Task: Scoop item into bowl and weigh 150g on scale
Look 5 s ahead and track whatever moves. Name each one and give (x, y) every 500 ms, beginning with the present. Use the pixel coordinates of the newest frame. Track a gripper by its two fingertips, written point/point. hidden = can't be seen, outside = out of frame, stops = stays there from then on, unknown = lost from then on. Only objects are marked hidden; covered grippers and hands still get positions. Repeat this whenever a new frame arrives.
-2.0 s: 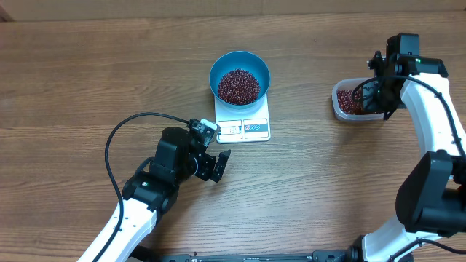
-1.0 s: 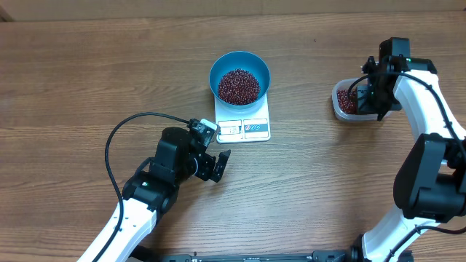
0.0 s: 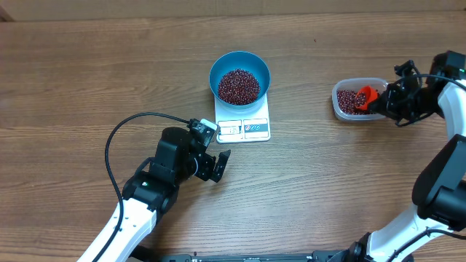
orange measuring scoop: (369, 99) (365, 98) (356, 86) (304, 67) (266, 64) (250, 71) stops
robot's right gripper: (369, 108)/(369, 108) (367, 105)/(367, 105) (359, 96)/(359, 96) (311, 77)/(311, 77) (262, 77)/(262, 77) (253, 83)/(253, 83) (254, 85)/(254, 85) (253, 85)/(253, 85) stops

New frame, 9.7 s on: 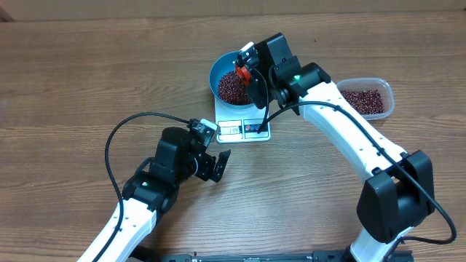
orange measuring scoop: (245, 74) (245, 75) (245, 75) (245, 75) (245, 75) (248, 75) (249, 75) hidden (283, 55) (321, 74) (359, 92)
robot's right gripper: (254, 86)/(254, 86) (254, 86)/(254, 86) (254, 86)/(254, 86) (254, 86)/(254, 86) (255, 85)/(255, 85) (257, 83)/(257, 83) (261, 81)/(261, 81) (261, 79)/(261, 79) (302, 61)/(302, 61) (377, 86)/(377, 86) (368, 103)/(368, 103)

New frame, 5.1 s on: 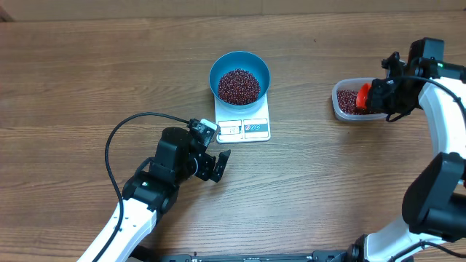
orange measuring scoop: (366, 96) (363, 96) (360, 96) (358, 95) (343, 74) (294, 64) (254, 69) (252, 67) stops
robot's right gripper: (367, 105)/(367, 105) (360, 111)/(360, 111) (355, 109)/(355, 109) (358, 105)/(358, 105) (352, 87)/(352, 87) (296, 75)/(296, 75) (257, 82)/(257, 82) stops

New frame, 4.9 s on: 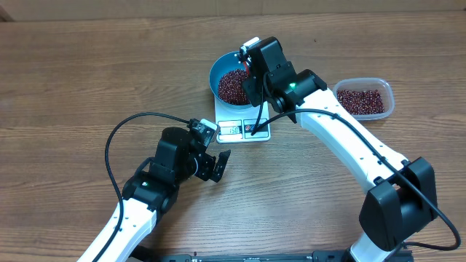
orange measuring scoop: (249, 69) (249, 69) (249, 70) (247, 66) (276, 58) (343, 53) (369, 60) (369, 74) (368, 88) (364, 98) (356, 105)
robot's right gripper: (256, 80)/(256, 80) (256, 80)/(256, 80) (255, 81)/(255, 81) (250, 81)/(250, 81) (278, 59)/(278, 59) (350, 55)/(350, 55) (383, 83)/(383, 83) (375, 105)/(375, 105) (368, 98)/(368, 98) (359, 94)/(359, 94) (350, 88)/(359, 104)

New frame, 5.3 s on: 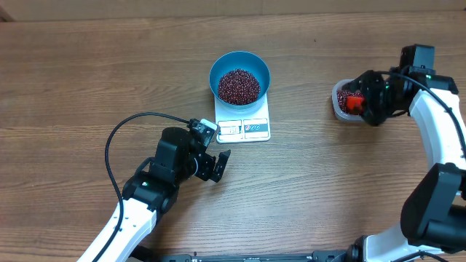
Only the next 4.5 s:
robot's right gripper: (344, 91)/(358, 114) (366, 105)/(390, 133) (367, 123)/(401, 144) (373, 115)/(411, 130) (364, 111)/(408, 113) (350, 129)/(392, 127) (342, 141)/(381, 138) (330, 148)/(367, 144) stops

